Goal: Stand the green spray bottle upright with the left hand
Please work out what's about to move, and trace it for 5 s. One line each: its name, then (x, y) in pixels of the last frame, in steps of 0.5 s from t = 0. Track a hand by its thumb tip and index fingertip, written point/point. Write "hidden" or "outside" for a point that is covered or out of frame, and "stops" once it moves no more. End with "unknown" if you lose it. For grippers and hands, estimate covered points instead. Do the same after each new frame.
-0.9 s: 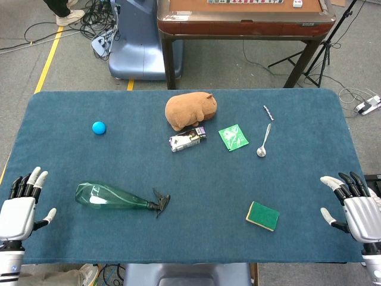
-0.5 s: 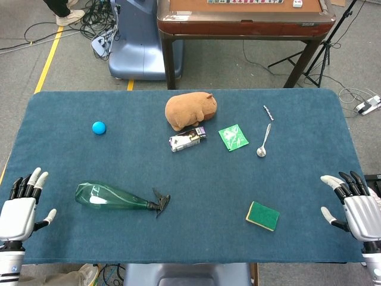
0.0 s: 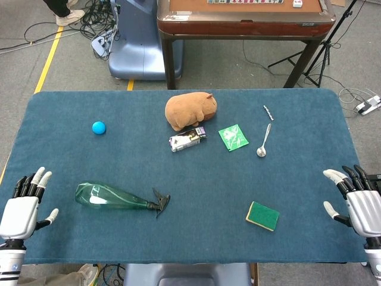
green spray bottle: (117, 198) (117, 198) (117, 198) (117, 198) (117, 198) (117, 197) (116, 194) (126, 182) (133, 162) (125, 149) (119, 149)
left hand: (57, 210)/(51, 173) (63, 212)/(60, 174) (82, 215)/(87, 179) (113, 219)/(131, 187) (127, 214)/(148, 188) (130, 209)/(141, 190) (131, 204)/(139, 189) (137, 192)/(143, 172) (139, 170)/(134, 146) (131, 156)/(122, 132) (124, 158)/(119, 131)
right hand: (325, 203)/(324, 172) (326, 202)/(324, 172) (327, 203)/(326, 172) (326, 203)/(326, 172) (328, 203)/(327, 173) (331, 204)/(330, 174) (332, 205)/(332, 174) (331, 205)/(331, 175) (332, 205)/(333, 175) stops

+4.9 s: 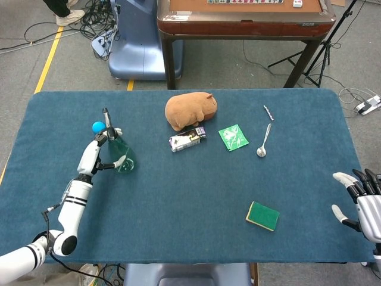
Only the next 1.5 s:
left hand: (125, 157)/(121, 132) (118, 161)/(107, 126) (100, 167)/(89, 132) (71, 184)/(61, 148)

